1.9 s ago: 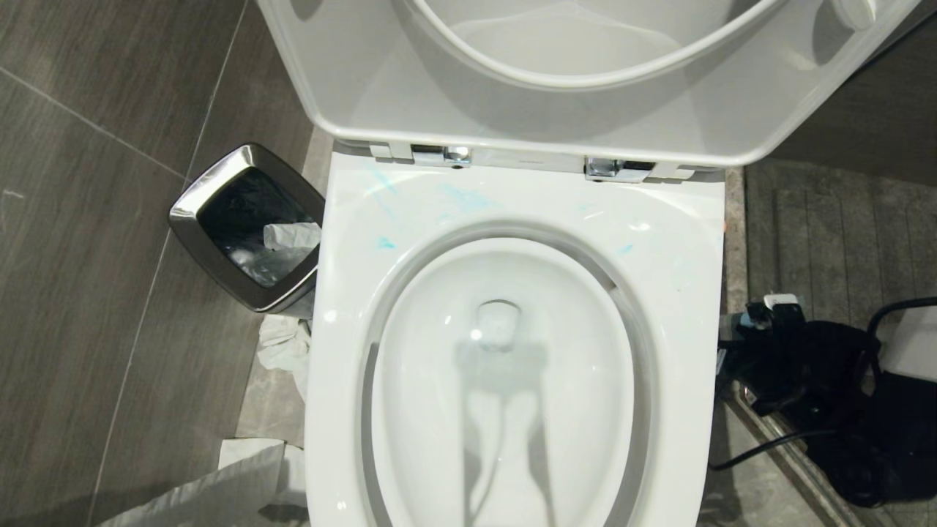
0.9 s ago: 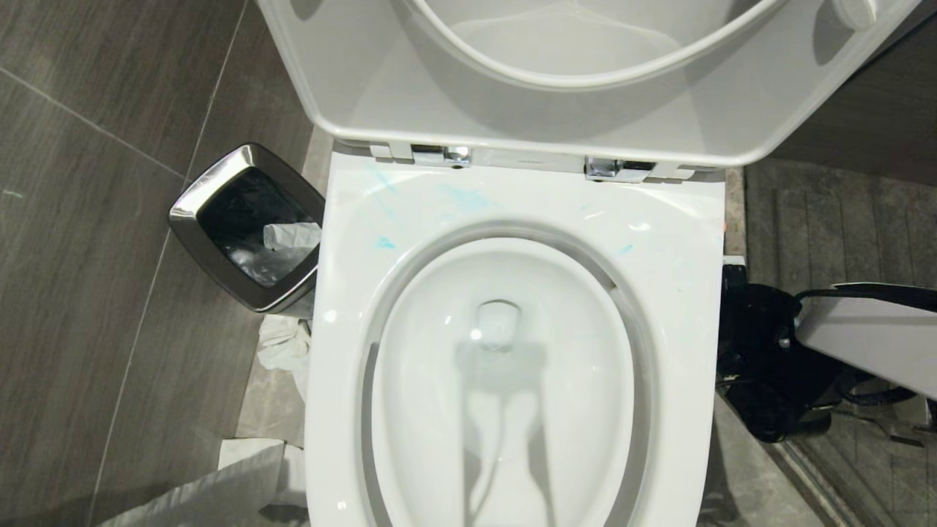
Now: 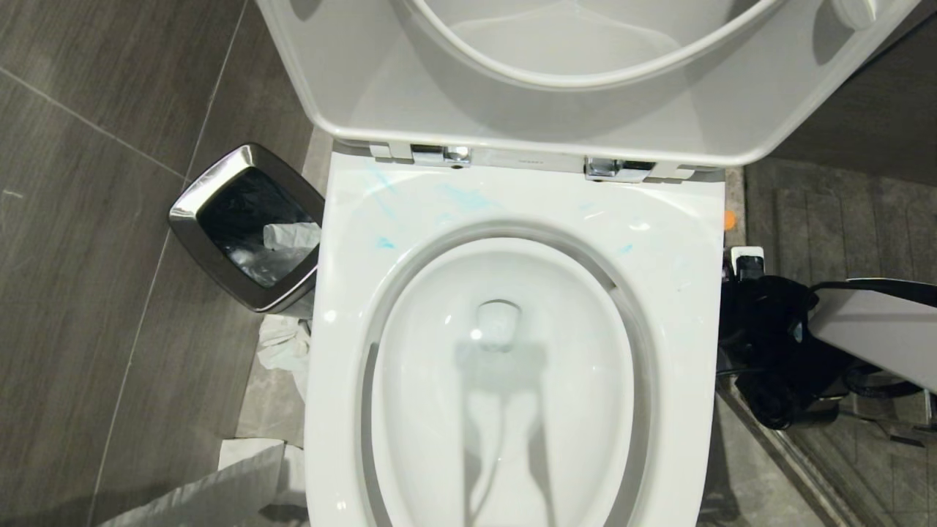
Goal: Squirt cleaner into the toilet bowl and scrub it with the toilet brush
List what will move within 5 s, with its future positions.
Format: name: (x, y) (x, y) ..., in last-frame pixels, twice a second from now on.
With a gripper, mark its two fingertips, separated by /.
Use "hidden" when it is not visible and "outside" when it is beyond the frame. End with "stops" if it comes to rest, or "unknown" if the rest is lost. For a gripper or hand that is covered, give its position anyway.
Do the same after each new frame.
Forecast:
robot's right gripper: (661, 268)/(722, 270) (644, 269)/(702, 269) (632, 265)/(689, 262) (619, 267)/(675, 263) (633, 259)/(689, 256) (651, 253)/(709, 250) (651, 253)/(710, 250) (636, 256)/(691, 251) (633, 245)/(688, 239) (631, 242)/(686, 235) (631, 235)/(687, 227)

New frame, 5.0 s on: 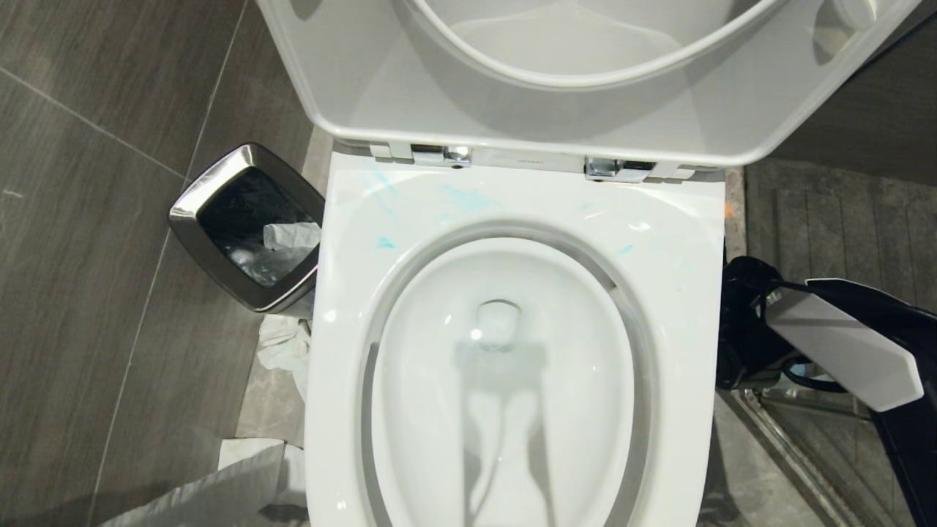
white cleaner bottle with orange cap: (682, 246) (682, 246) hidden hidden hidden (722, 198) (770, 162) (826, 121) (865, 111) (901, 124) (916, 121)
robot's right gripper: (631, 235)/(687, 227) (630, 237)/(685, 228) (644, 234)/(673, 230) (649, 233)/(676, 228) (666, 224)/(695, 220) (692, 201)/(723, 198) (733, 172)/(770, 168) (799, 123)/(844, 120) (862, 103)/(915, 100) (922, 107)/outside (936, 101)/outside

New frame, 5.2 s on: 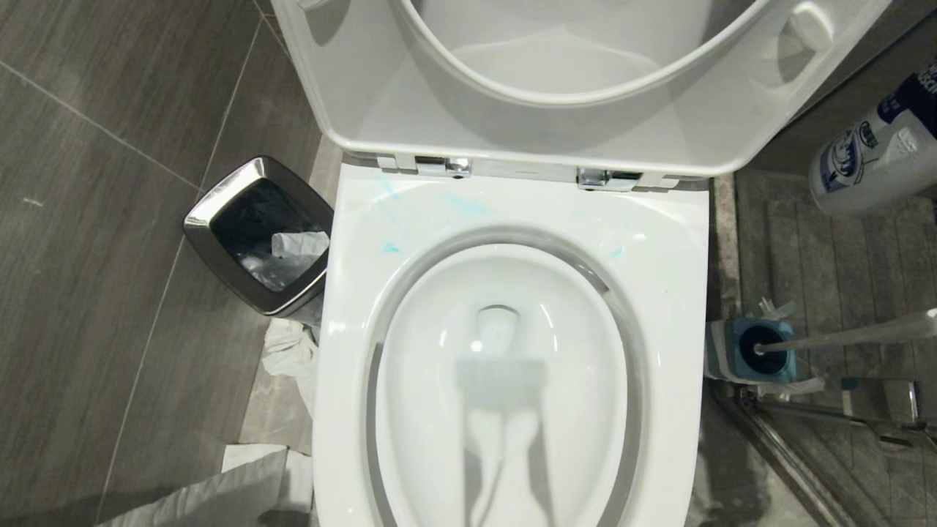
white cleaner bottle with orange cap: (919, 117) (930, 123) (926, 135) (902, 166) (869, 183) (827, 176) (763, 184) (702, 205) (663, 206) (659, 200) (659, 186)
robot's right gripper: outside outside outside outside (908, 153)/outside (806, 181)/(860, 169) (725, 208)/(773, 181) (682, 233)/(716, 196) (656, 226)/(679, 185) (657, 223)/(668, 181) (647, 206)/(645, 164)

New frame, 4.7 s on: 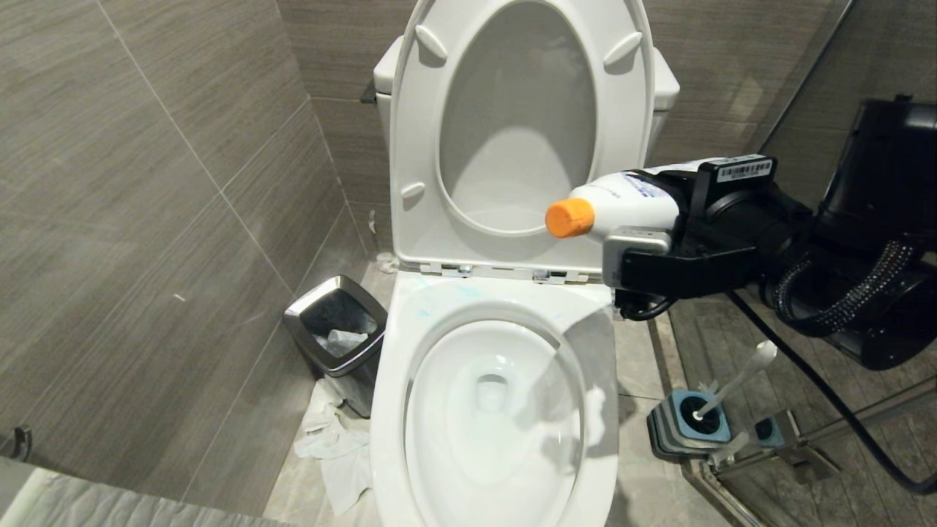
white cleaner bottle with orange cap: (666, 196) (655, 180) (645, 164) (640, 140) (639, 121) (635, 122) (635, 123) (639, 121) (645, 107) (652, 103) (667, 102)
robot's right gripper: (655, 218)/(661, 174) (642, 206)/(636, 167) (633, 193)/(618, 158) (632, 173)/(611, 141) (620, 157)/(599, 124) (619, 157)/(598, 123) (619, 157)/(599, 124) (621, 155)/(603, 120) (629, 145)/(607, 112) (632, 143)/(610, 109) (652, 141)/(641, 98)

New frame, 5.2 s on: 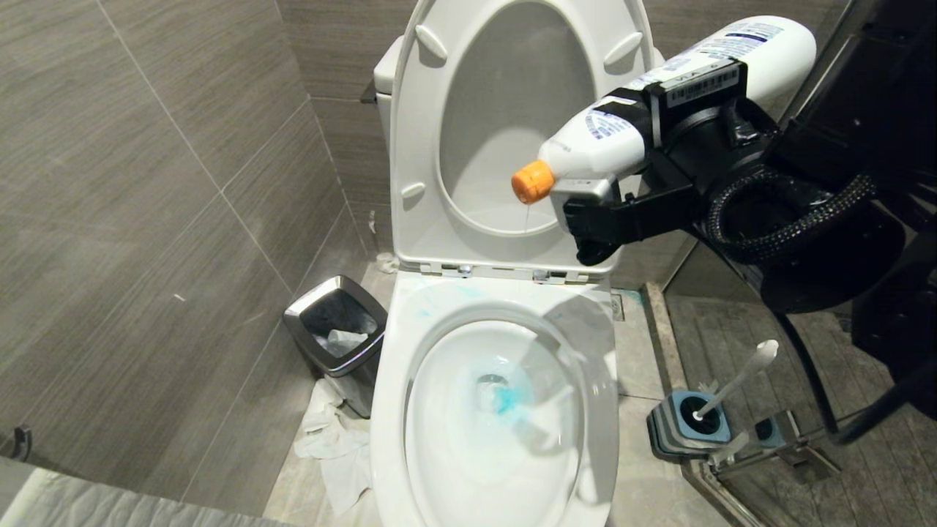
white cleaner bottle with orange cap: (674, 101) (654, 88) (694, 66) (801, 84) (830, 99) (852, 153) (862, 174) (835, 187) (807, 202) (778, 218) (748, 235)
robot's right gripper: (653, 135)/(650, 88) (661, 119)/(683, 67) (713, 107)/(749, 56) (787, 110)/(839, 73) (811, 94)/(859, 85) (845, 155)/(889, 153) (862, 173)/(906, 174) (821, 177)/(861, 179) (781, 204)/(819, 203) (744, 220)/(777, 218) (724, 237)/(755, 234)

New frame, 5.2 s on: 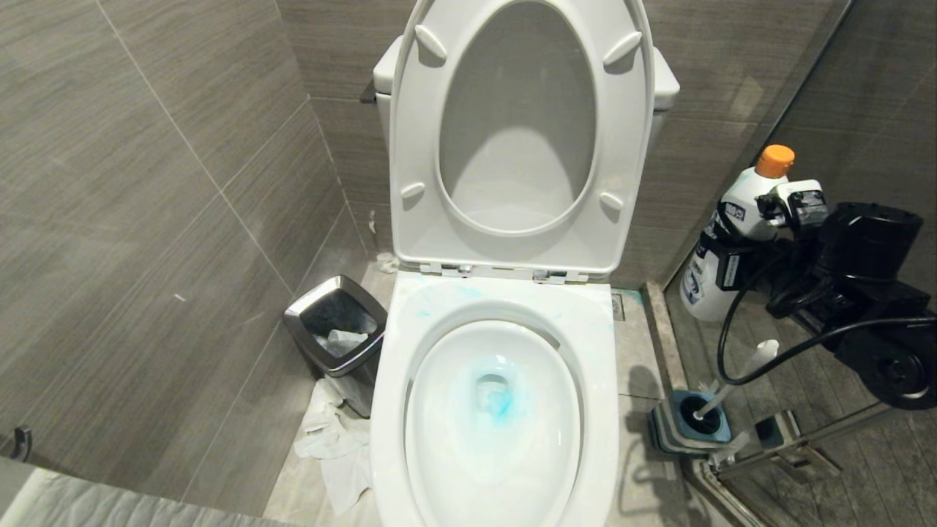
white cleaner bottle with orange cap: (736, 242) (708, 253) (685, 257) (669, 256) hidden hidden hidden hidden hidden hidden hidden
robot's right gripper: (715, 241)/(745, 239) (689, 255)/(716, 254) (670, 254)/(695, 252) (651, 255)/(674, 253) (645, 246)/(668, 244) (635, 240)/(657, 238) (633, 226)/(655, 224) (639, 232)/(660, 230) (645, 255)/(667, 253) (639, 244)/(661, 242) (638, 246)/(660, 244)

